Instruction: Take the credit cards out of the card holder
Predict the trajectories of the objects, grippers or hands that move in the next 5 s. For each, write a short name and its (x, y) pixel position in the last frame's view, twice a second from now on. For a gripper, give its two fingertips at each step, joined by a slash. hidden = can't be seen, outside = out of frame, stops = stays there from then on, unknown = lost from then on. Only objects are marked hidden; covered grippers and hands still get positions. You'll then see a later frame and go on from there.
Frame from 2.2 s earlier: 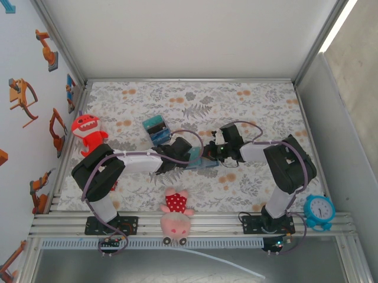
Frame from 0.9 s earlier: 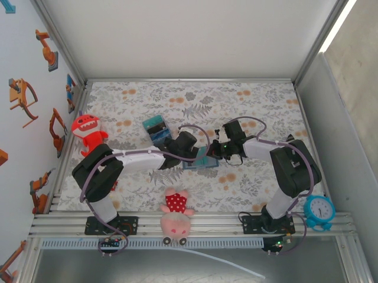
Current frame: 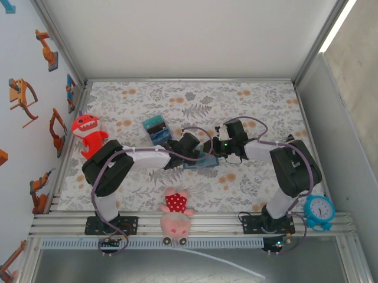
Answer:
teal credit card: (202, 155) (203, 155) (208, 152) (209, 149) (205, 149) (203, 152) (199, 150) (188, 140) (186, 129) stops
robot's left gripper: (176, 145)/(193, 153) (175, 145)/(193, 153) (173, 142)/(191, 151) (174, 132)/(191, 141) (188, 139)/(198, 150) (197, 147)/(199, 152) (197, 151)/(197, 151) (182, 140)/(182, 141) (181, 132)/(181, 132) (183, 129)/(183, 129) (170, 124)/(180, 130)
robot's right gripper: (202, 149)/(204, 150) (204, 151)/(204, 151) (213, 148)/(213, 148) (211, 144)/(211, 144) (206, 144)/(206, 144) (203, 147)/(203, 147) (203, 146)/(206, 143) (205, 137)/(210, 136) (196, 129)/(199, 128) (191, 128)/(192, 127) (190, 130)/(190, 130)

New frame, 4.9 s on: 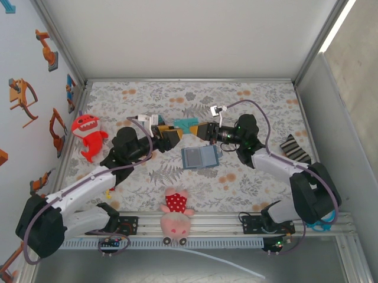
teal credit card: (187, 126) (184, 132) (184, 136) (183, 141) (182, 142) (169, 131) (156, 120) (153, 119) (154, 120) stops
robot's left gripper: (174, 128)/(182, 132) (167, 118)/(182, 129) (172, 124)/(178, 132) (178, 134)/(180, 140) (181, 139)/(181, 139) (170, 129)/(170, 129) (153, 118)/(153, 118) (153, 114)/(153, 114) (154, 118)/(155, 118) (153, 116)/(155, 119) (151, 111)/(155, 118)
robot's right gripper: (190, 128)/(190, 128) (188, 134)/(188, 134) (187, 144)/(187, 144) (187, 144)/(187, 144) (187, 146)/(189, 144) (189, 147)/(200, 139) (195, 140)/(211, 133) (202, 134)/(221, 129) (202, 135)/(220, 131) (201, 136)/(219, 131) (202, 138)/(215, 134)

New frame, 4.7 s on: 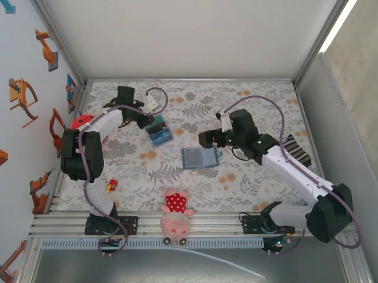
robot's left gripper: (153, 117)/(154, 119) (146, 105)/(159, 120) (145, 121)/(162, 134) (121, 131)/(143, 131) (114, 137)/(135, 131) (114, 137)/(135, 131) (114, 137)/(135, 131) (115, 135)/(137, 130) (117, 135)/(138, 131) (118, 135)/(140, 132) (121, 136)/(143, 133)
robot's right gripper: (200, 136)/(219, 132) (203, 141)/(214, 138) (195, 154)/(205, 150) (187, 160)/(198, 154) (186, 162)/(197, 156) (188, 163)/(197, 158) (193, 159)/(198, 156) (198, 155)/(204, 152) (209, 154)/(215, 152) (215, 148)/(219, 147) (202, 153)/(205, 153)

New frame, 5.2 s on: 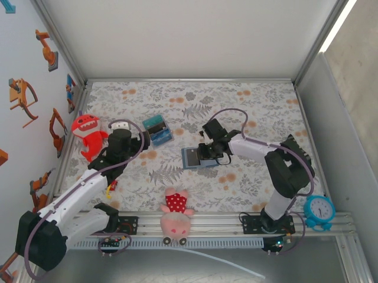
blue card holder: (200, 158) (199, 158) (198, 158) (198, 157) (197, 157) (195, 157) (192, 157) (192, 158) (194, 158) stops
black credit card: (193, 157) (192, 157) (191, 157) stops
robot's left gripper: (122, 136)/(143, 134) (122, 135)/(143, 133) (123, 135)/(144, 133) (126, 136)/(147, 135) (126, 136)/(148, 135) (126, 135)/(148, 135) (133, 140)/(154, 141) (144, 151)/(164, 156) (155, 152)/(174, 158) stops
robot's right gripper: (199, 156)/(202, 156) (197, 157)/(201, 157) (194, 157)/(198, 157) (195, 153)/(198, 153) (194, 155)/(197, 156) (190, 155)/(193, 155) (190, 154)/(192, 155) (191, 156)/(194, 157) stops

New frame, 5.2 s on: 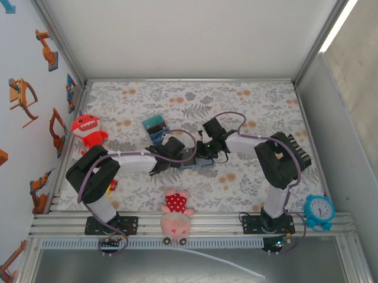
black credit card: (188, 157) (188, 156) (188, 156) (188, 155) (188, 154) (188, 154) (189, 154) (193, 153) (197, 152) (200, 151) (201, 150)
robot's left gripper: (157, 151)/(176, 156) (157, 150)/(176, 156) (157, 150)/(175, 156) (157, 150)/(175, 156) (157, 150)/(175, 156) (157, 150)/(175, 156) (157, 150)/(175, 156) (157, 150)/(175, 156) (157, 149)/(175, 156) (158, 145)/(177, 151) (167, 140)/(186, 147)
robot's right gripper: (193, 156)/(196, 156) (191, 155)/(192, 155) (189, 154)/(191, 154) (191, 153)/(192, 153) (191, 151)/(192, 151) (193, 150)/(193, 151) (194, 150)/(194, 151) (198, 151)/(198, 151) (203, 150)/(203, 150) (205, 148)/(205, 148) (205, 147)/(205, 147)

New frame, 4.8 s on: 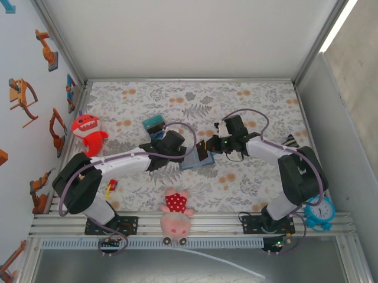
black credit card: (202, 150) (199, 149) (197, 149) (197, 150) (195, 150) (192, 145) (186, 130) (188, 126) (189, 125) (189, 128) (182, 128)
robot's left gripper: (160, 144)/(180, 150) (174, 136)/(189, 147) (184, 135)/(192, 147) (189, 143)/(193, 151) (192, 150)/(192, 150) (187, 147)/(187, 148) (183, 132)/(184, 133) (185, 129)/(185, 129) (185, 128)/(188, 130) (179, 118)/(188, 129) (183, 122)/(189, 133)
robot's right gripper: (206, 147)/(206, 147) (203, 145)/(203, 145) (200, 146)/(200, 146) (198, 146)/(198, 146) (199, 145)/(199, 145) (203, 139)/(210, 137) (199, 136)/(205, 136) (196, 128)/(199, 129) (195, 125)/(195, 125) (194, 128)/(194, 128) (194, 130)/(194, 130)

